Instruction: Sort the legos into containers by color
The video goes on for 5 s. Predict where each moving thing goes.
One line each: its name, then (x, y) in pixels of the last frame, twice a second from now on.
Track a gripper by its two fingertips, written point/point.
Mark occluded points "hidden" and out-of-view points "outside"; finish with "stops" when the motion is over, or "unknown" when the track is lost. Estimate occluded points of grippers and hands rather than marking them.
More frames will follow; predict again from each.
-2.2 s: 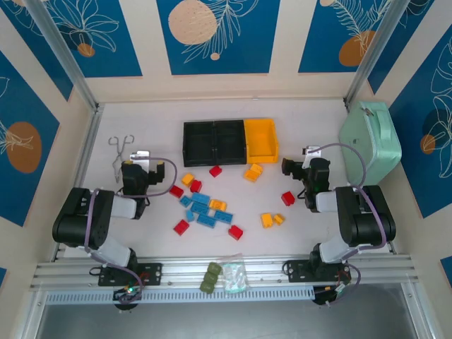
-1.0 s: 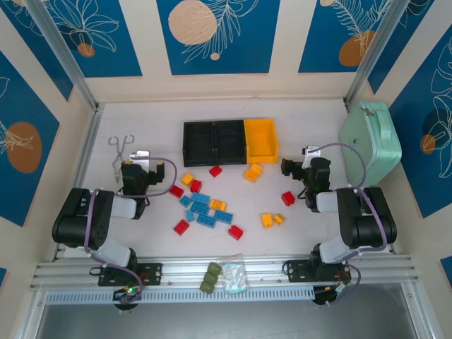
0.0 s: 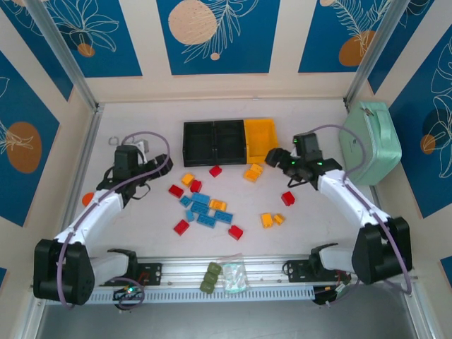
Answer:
yellow lego brick: (251, 176) (251, 176) hidden hidden hidden hidden (259, 148) hidden hidden hidden (259, 148)
robot's left gripper: (154, 166)/(169, 160) (173, 192)/(189, 190) (172, 199)/(188, 195) (176, 198)/(192, 195) (199, 186)/(216, 186) (202, 188)/(219, 188) (201, 188)/(218, 188) (198, 189)/(215, 190) (197, 203)/(212, 205) (197, 210)/(212, 212) (196, 214)/(212, 216)
robot's right gripper: (271, 159)/(288, 168) (246, 169)/(265, 178) (247, 175)/(260, 180) (255, 178)/(265, 181) (257, 151)/(267, 156) (259, 142)/(269, 148) (256, 139)/(268, 147) (261, 152)/(275, 159) (259, 190)/(273, 194) (260, 218)/(275, 220) (260, 220)/(268, 220)

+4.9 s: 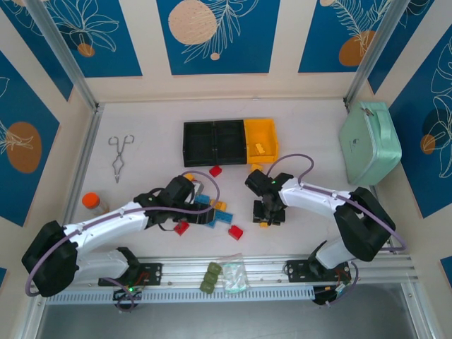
yellow lego brick: (265, 220) hidden hidden hidden hidden hidden (255, 135) (255, 135) (255, 135) (255, 135) hidden
red lego brick: hidden hidden (288, 198) (288, 198) (288, 198) (288, 198) (288, 198) (286, 198) (278, 197) (271, 196) hidden
robot's left gripper: (196, 213)/(212, 215) (196, 212)/(211, 213) (203, 196)/(218, 197) (203, 196)/(219, 196) (203, 196)/(218, 196) (200, 195)/(215, 195) (189, 201)/(206, 202) (185, 206)/(202, 206) (186, 209)/(203, 209) (185, 211)/(202, 211) (182, 210)/(199, 210)
robot's right gripper: (261, 221)/(271, 222) (254, 186)/(261, 187) (257, 154)/(264, 156) (258, 138)/(264, 140) (254, 132)/(263, 135) (255, 137)/(265, 140) (258, 158)/(272, 160) (277, 188)/(296, 192) (273, 197)/(287, 199) (262, 190)/(269, 190) (235, 160)/(242, 160)

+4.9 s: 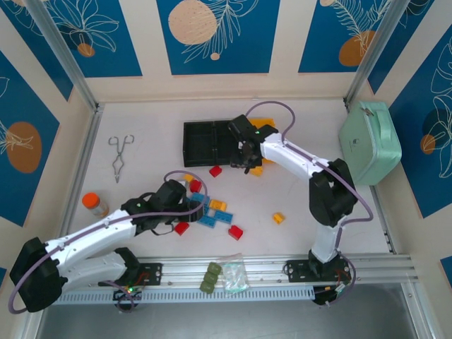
robot's left gripper: (183, 210)/(200, 210) (179, 213)/(196, 212) (179, 214)/(195, 213) (178, 215)/(196, 214) (177, 215)/(194, 214) (178, 213)/(195, 213) (180, 215)/(190, 215) (183, 203)/(187, 203) (188, 166)/(192, 166) (198, 150)/(202, 150) (201, 150)/(206, 149)
robot's right gripper: (238, 164)/(246, 164) (229, 146)/(236, 147) (230, 148)/(237, 148) (226, 149)/(237, 148) (235, 158)/(246, 158) (246, 212)/(257, 209) (237, 219)/(249, 216) (234, 218)/(246, 215) (230, 211)/(242, 208) stops

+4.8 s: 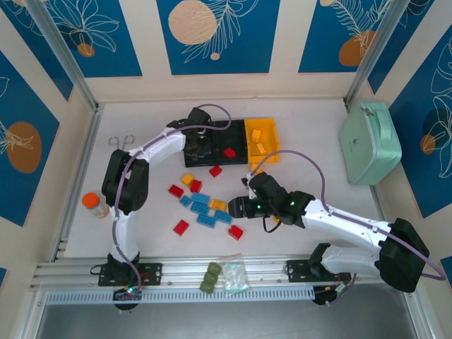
long blue lego brick: (223, 217) (223, 217) (223, 217) hidden hidden hidden (210, 169) (203, 162) (200, 154) (198, 154) (196, 153)
robot's left gripper: (200, 152)/(204, 151) (199, 150)/(208, 149) (189, 151)/(200, 150) (177, 184)/(189, 182) (172, 199)/(184, 197) (171, 201)/(184, 199) (171, 200)/(183, 197) (169, 202)/(181, 198) (168, 204)/(179, 199) stops
robot's right gripper: (231, 208)/(243, 206) (231, 207)/(244, 206) (234, 205)/(247, 204) (227, 208)/(241, 202) (222, 220)/(234, 212) (224, 220)/(229, 215) (217, 190)/(223, 187) (202, 162)/(208, 161) (197, 152)/(203, 151) (195, 152)/(206, 151) (202, 151)/(215, 149)

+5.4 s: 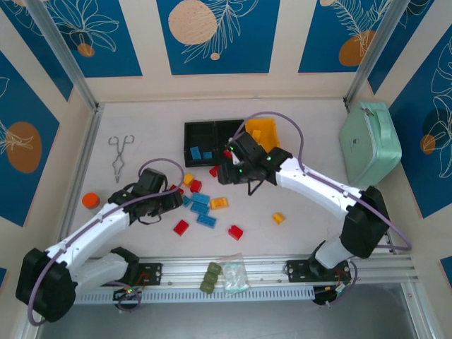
red lego brick: (176, 191) hidden hidden hidden hidden hidden hidden hidden hidden (233, 143) (233, 143)
robot's left gripper: (164, 205)/(178, 199) (166, 196)/(182, 189) (168, 194)/(182, 188) (171, 193)/(176, 191) (174, 180)/(180, 178) (206, 161)/(212, 160) (229, 151)/(234, 151) (235, 152)/(241, 152) (233, 152)/(244, 152) (226, 154)/(238, 154) (201, 185)/(216, 185)
robot's right gripper: (222, 176)/(235, 175) (236, 194)/(248, 193) (239, 193)/(252, 192) (239, 193)/(252, 193) (238, 193)/(250, 193) (251, 193)/(262, 193) (260, 196)/(271, 198) (262, 197)/(273, 199) (263, 197)/(274, 200) (264, 197)/(278, 201) (259, 187)/(276, 191)

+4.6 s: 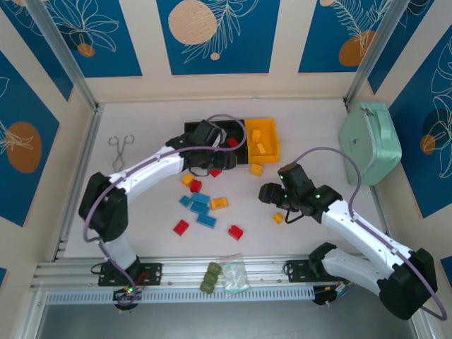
yellow lego brick: (256, 169) hidden hidden hidden hidden hidden hidden hidden hidden (267, 151) (267, 152)
robot's left gripper: (219, 163)/(233, 163) (196, 192)/(211, 192) (191, 200)/(205, 198) (190, 200)/(205, 198) (190, 200)/(205, 198) (200, 195)/(214, 193) (207, 191)/(221, 189) (207, 191)/(221, 190) (207, 192)/(220, 190) (208, 192)/(221, 190) (218, 203)/(231, 204)
robot's right gripper: (264, 194)/(281, 198) (255, 182)/(273, 186) (248, 170)/(266, 174) (250, 167)/(264, 170) (257, 170)/(266, 171) (265, 157)/(275, 160) (260, 144)/(269, 146) (262, 139)/(271, 141) (263, 139)/(276, 141) (263, 138)/(278, 141) (276, 183)/(294, 189)

